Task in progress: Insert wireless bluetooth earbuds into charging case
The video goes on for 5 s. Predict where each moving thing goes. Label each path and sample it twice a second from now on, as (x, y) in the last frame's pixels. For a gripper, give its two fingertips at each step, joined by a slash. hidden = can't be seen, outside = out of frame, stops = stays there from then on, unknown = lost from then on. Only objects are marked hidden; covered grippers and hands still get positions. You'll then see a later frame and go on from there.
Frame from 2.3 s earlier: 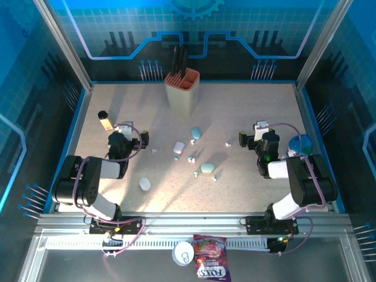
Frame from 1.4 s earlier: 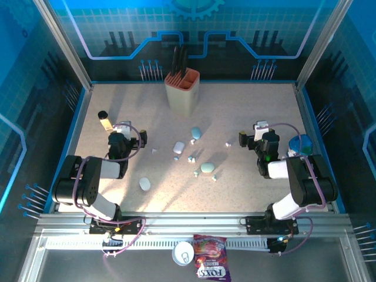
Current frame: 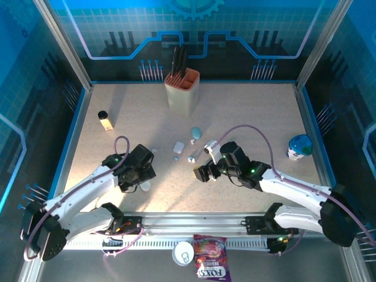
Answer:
white earbud charging case: (145, 184) hidden hidden hidden hidden hidden (182, 154) (186, 154) (188, 151) (190, 148) (192, 144)
robot's left gripper: (129, 182)/(148, 174) (142, 188)/(156, 182) (143, 189)/(154, 185) (143, 189)/(152, 185) (144, 174)/(151, 173) (168, 150)/(173, 155) (181, 152)/(183, 160) (182, 156)/(183, 164) (182, 156)/(183, 163) (181, 147)/(185, 162) (183, 139)/(193, 158)
robot's right gripper: (196, 165)/(212, 153) (190, 167)/(205, 155) (190, 169)/(206, 157) (191, 169)/(207, 157) (201, 155)/(218, 152) (206, 145)/(221, 147) (192, 153)/(200, 156) (185, 152)/(190, 154) (185, 153)/(188, 155) (191, 146)/(192, 148) (198, 138)/(198, 140)

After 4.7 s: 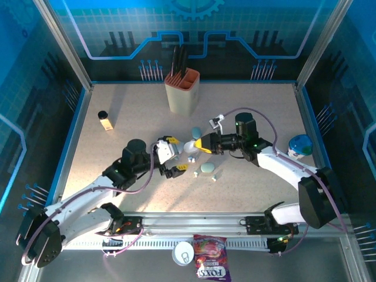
white earbud charging case: (191, 147) (193, 141) (194, 140) (194, 139) (194, 139) (194, 140) (195, 141) (197, 145) (198, 150) stops
robot's left gripper: (179, 143)/(187, 163) (188, 137)/(195, 155) (192, 134)/(196, 150) (195, 136)/(197, 147) (196, 137)/(198, 147) (198, 137)/(199, 147) (198, 139)/(199, 147) (199, 142)/(200, 150) (200, 148)/(201, 156) (199, 148)/(200, 156) (198, 152)/(198, 160)
robot's right gripper: (195, 143)/(196, 144) (199, 136)/(198, 139) (200, 136)/(199, 139) (201, 135)/(200, 137) (201, 135)/(200, 137) (201, 136)/(200, 138) (202, 136)/(200, 140) (213, 120)/(220, 118) (205, 151)/(214, 128) (202, 150)/(210, 129) (203, 140)/(214, 122)

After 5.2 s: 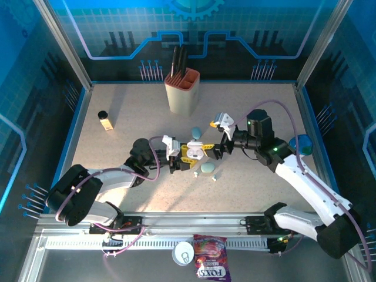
white earbud charging case: (195, 151) (190, 147) (186, 144) (182, 144) (168, 138) (166, 137) (166, 136) (169, 139) (178, 141) (188, 140) (195, 139)
white earbud: hidden hidden (228, 144) (228, 144) (228, 144) (228, 144) hidden hidden (219, 144) (216, 143) (207, 144)
robot's left gripper: (197, 151)/(198, 159) (193, 147)/(194, 154) (186, 144)/(188, 151) (185, 145)/(187, 152) (169, 138)/(172, 144) (168, 137)/(171, 143) (168, 137)/(171, 143) (169, 138)/(173, 144) (179, 144)/(182, 150) (188, 140)/(191, 146) (196, 139)/(199, 145)
robot's right gripper: (202, 141)/(212, 122) (218, 128)/(232, 120) (220, 136)/(233, 135) (225, 136)/(235, 134) (226, 141)/(232, 136) (227, 143)/(232, 138) (228, 143)/(231, 139) (226, 142)/(230, 140) (223, 141)/(226, 142) (218, 138)/(220, 139) (208, 138)/(210, 140)

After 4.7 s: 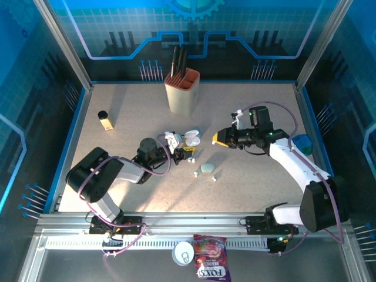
white earbud charging case: (192, 139) (197, 140) (200, 142) (200, 142) (199, 140) (191, 133) (176, 125) (173, 124) (173, 125) (174, 127) (175, 128)
white earbud: (213, 143) (202, 146) (199, 145) (199, 145) (197, 143) (188, 137) (174, 129) (171, 128) (171, 129) (172, 131) (173, 132)
robot's left gripper: (193, 139)/(196, 145) (199, 140)/(202, 147) (204, 141)/(207, 148) (204, 142)/(207, 148) (204, 142)/(207, 148) (189, 133)/(193, 138) (174, 124)/(180, 129) (173, 126)/(178, 131) (173, 127)/(178, 131) (173, 127)/(178, 132) (174, 130)/(179, 134)
robot's right gripper: (215, 137)/(216, 138) (203, 140)/(204, 141) (199, 139)/(201, 140) (201, 139)/(203, 140) (200, 139)/(205, 141) (207, 134)/(215, 134) (197, 140)/(206, 140) (190, 141)/(195, 141) (193, 140)/(195, 140) (204, 147)/(206, 147) (227, 159)/(233, 160)

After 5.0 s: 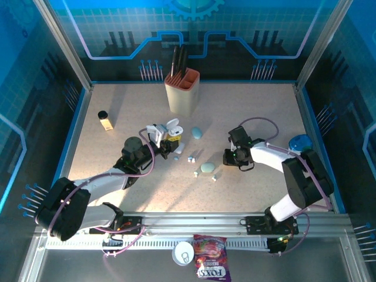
robot's right gripper: (227, 159)/(232, 160) (224, 151)/(236, 151) (223, 153)/(234, 151) (228, 156)/(236, 153) (231, 156)/(235, 155) (225, 154)/(229, 152) (218, 155)/(223, 152) (222, 158)/(229, 152) (217, 155)/(225, 150) (216, 154)/(223, 150) (217, 154)/(221, 152)

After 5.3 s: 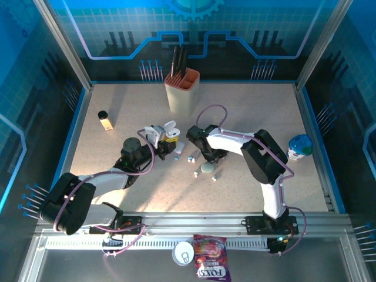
white earbud charging case: (172, 130) (178, 136) (183, 142) (187, 144) (187, 142) (186, 142) (186, 142) (187, 140) (188, 139) (195, 137) (209, 132)
white earbud: (170, 134) (175, 139) (180, 145) (183, 147) (183, 145) (183, 145) (183, 145) hidden hidden hidden hidden
robot's left gripper: (172, 132)/(177, 136) (177, 136)/(181, 141) (185, 143)/(187, 149) (189, 146)/(190, 153) (189, 144)/(190, 150) (189, 142)/(190, 149) (189, 142)/(190, 148) (189, 138)/(191, 144) (191, 138)/(193, 145) (191, 134)/(194, 144) (182, 127)/(194, 143)
robot's right gripper: (219, 154)/(223, 152) (218, 145)/(221, 144) (195, 141)/(197, 140) (190, 140)/(192, 138) (191, 141)/(193, 140) (190, 141)/(198, 134) (185, 136)/(191, 129) (197, 131)/(205, 130) (191, 134)/(196, 137) (191, 133)/(193, 135) (218, 129)/(220, 131)

